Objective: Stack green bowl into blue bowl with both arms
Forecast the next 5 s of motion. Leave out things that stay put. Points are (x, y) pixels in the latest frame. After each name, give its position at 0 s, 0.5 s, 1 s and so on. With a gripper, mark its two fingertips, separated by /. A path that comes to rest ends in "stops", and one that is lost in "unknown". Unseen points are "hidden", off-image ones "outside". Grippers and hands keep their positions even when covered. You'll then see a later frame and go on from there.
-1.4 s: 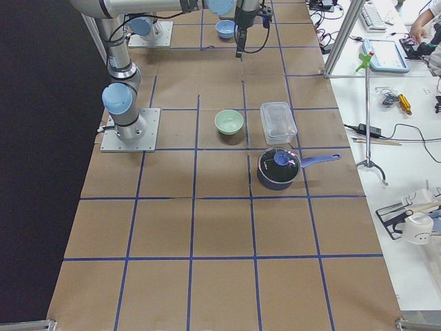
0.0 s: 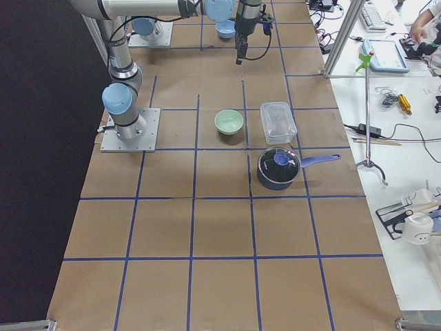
green bowl: (229, 122) (229, 122) (229, 122) (229, 122) (229, 122) (228, 122) (230, 117) (236, 103) (235, 91) (234, 82) (235, 80)
blue bowl: (226, 29) hidden hidden hidden hidden (232, 30) (238, 32) hidden hidden hidden (240, 70)
robot's left gripper: outside (226, 9)/(227, 18) (227, 27)/(228, 36) (227, 31)/(228, 38) (227, 34)/(227, 35) (231, 32)/(231, 33) (240, 45)/(240, 45) (241, 64)/(241, 64) (236, 72)/(236, 72) (238, 68)/(236, 73) (245, 48)/(241, 58)
robot's right gripper: (237, 50)/(238, 64) (228, 75)/(230, 91) (226, 96)/(227, 113) (229, 117)/(229, 133) (227, 125)/(226, 141) (226, 129)/(226, 140) (230, 133)/(230, 133) (236, 114)/(236, 115) (234, 97)/(234, 98) (233, 92)/(233, 93) (234, 91)/(234, 92)

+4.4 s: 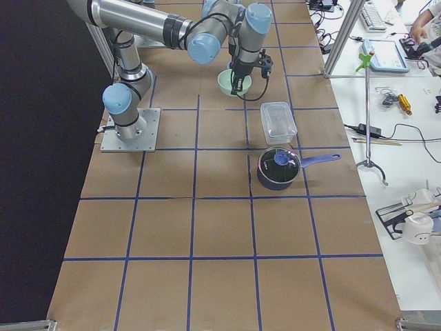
green bowl: (234, 82) (235, 81) (238, 72) (241, 58) (243, 48) (241, 55) (240, 63) (240, 66) stops
robot's left gripper: (237, 70)/(235, 74) (244, 54)/(240, 65) (238, 17)/(235, 27) outside/(227, 0) outside stops
robot's right gripper: (233, 93)/(233, 94) (234, 91)/(234, 92) (236, 86)/(236, 87) (240, 70)/(240, 70) (240, 55)/(240, 55) (239, 62)/(239, 62) (237, 69)/(236, 70) (236, 71)/(236, 73) (243, 60)/(240, 69) (240, 48)/(238, 60) (231, 47)/(230, 61)

